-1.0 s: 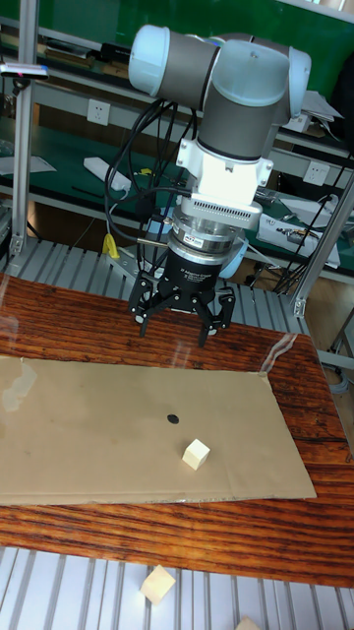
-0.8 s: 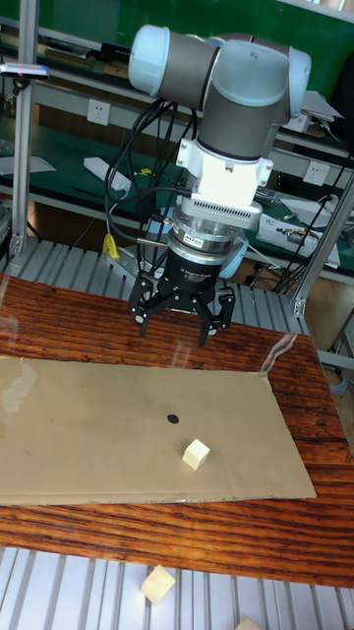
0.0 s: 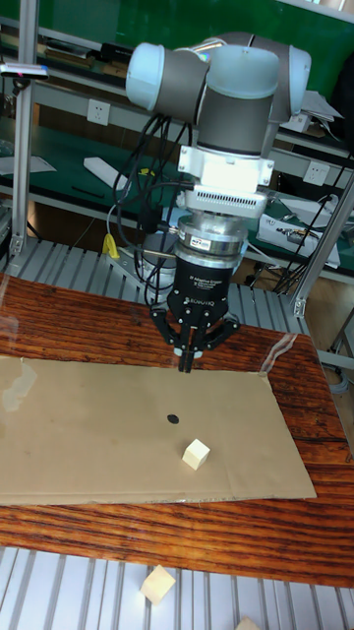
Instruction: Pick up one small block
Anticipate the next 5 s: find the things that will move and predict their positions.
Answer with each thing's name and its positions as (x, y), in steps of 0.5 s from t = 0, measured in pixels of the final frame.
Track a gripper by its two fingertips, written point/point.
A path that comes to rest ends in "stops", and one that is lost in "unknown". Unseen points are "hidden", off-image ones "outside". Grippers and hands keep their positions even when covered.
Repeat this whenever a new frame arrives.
black two-finger gripper: (181, 370)/(188, 371) (184, 376)/(190, 377) (188, 381)/(192, 383) (183, 384)/(188, 385) (203, 392)/(208, 393) (213, 399)/(222, 399) (197, 408)/(223, 405) (187, 415)/(225, 411) (185, 422)/(225, 417) (183, 441)/(228, 432) (183, 450)/(225, 438)

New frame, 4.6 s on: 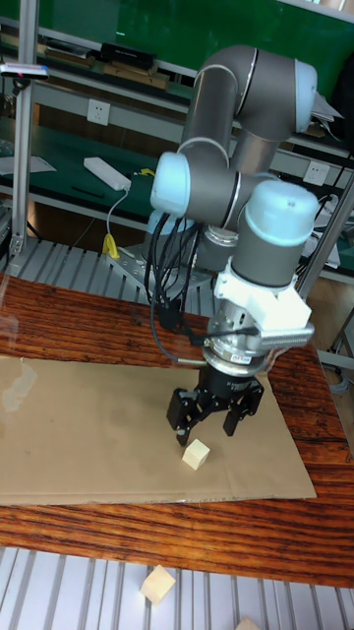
small wooden block: (196, 454) (196, 454) (196, 454) (193, 453) (185, 450) (177, 447) (178, 448) (181, 451) (184, 441) (187, 423) (187, 411)
black two-finger gripper: (183, 445)/(229, 435) (183, 451)/(224, 439) (183, 458)/(219, 444) (180, 459)/(212, 445) (173, 454)/(200, 443) (166, 449)/(188, 441) (166, 449)/(189, 443) (168, 450)/(194, 447) (170, 440)/(197, 437) (173, 422)/(200, 420) (173, 410)/(201, 408)

